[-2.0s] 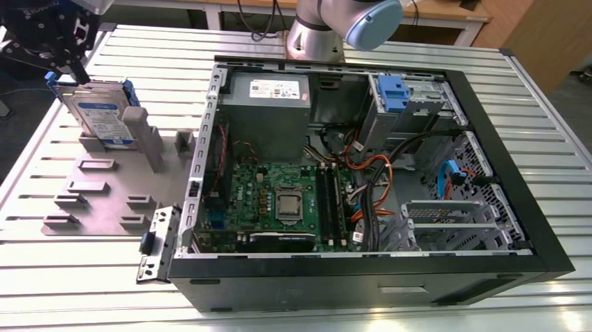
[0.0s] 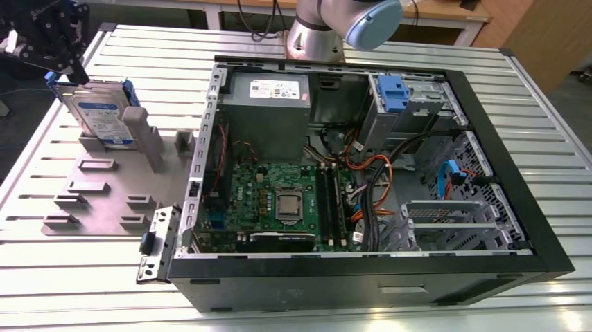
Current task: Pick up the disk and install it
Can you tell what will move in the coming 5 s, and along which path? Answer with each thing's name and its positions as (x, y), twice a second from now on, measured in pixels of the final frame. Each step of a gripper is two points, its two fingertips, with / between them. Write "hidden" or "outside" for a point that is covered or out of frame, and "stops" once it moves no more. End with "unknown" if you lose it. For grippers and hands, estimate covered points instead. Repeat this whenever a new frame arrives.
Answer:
gripper: (85, 83)/(85, 84) (86, 83)/(85, 83) (88, 83)/(88, 83) (91, 83)/(91, 84) (92, 83)/(92, 83) (92, 83)/(92, 83) (92, 83)/(92, 83) (94, 81)/(91, 85) (97, 76)/(87, 90) stops

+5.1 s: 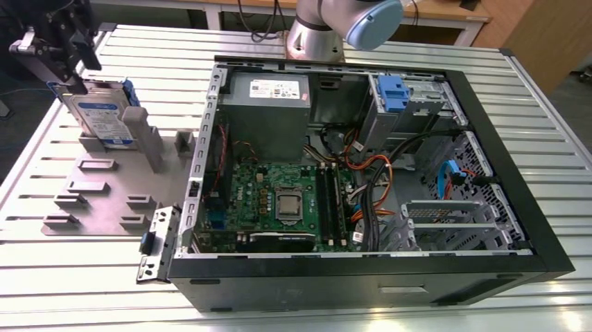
gripper: (98, 72)/(85, 94) (98, 76)/(88, 98) (98, 78)/(90, 100) (98, 77)/(90, 100) (99, 74)/(93, 97) (101, 76)/(94, 99) (103, 78)/(94, 101) (103, 81)/(94, 103) stops

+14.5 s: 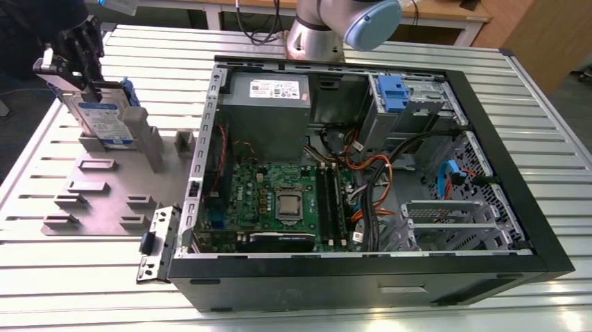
hard disk in blue caddy: (100, 113) (99, 112) (99, 111) (98, 110) (98, 109) (97, 108) (96, 107) (96, 105) (95, 103) (93, 99) (92, 98)
gripper: (104, 92)/(98, 102) (103, 91)/(97, 101) (102, 88)/(96, 99) (102, 88)/(96, 98) (101, 87)/(95, 98) (100, 86)/(94, 96) (100, 84)/(94, 95) (99, 84)/(93, 94) (97, 80)/(91, 91) (95, 76)/(89, 87) (95, 75)/(88, 86)

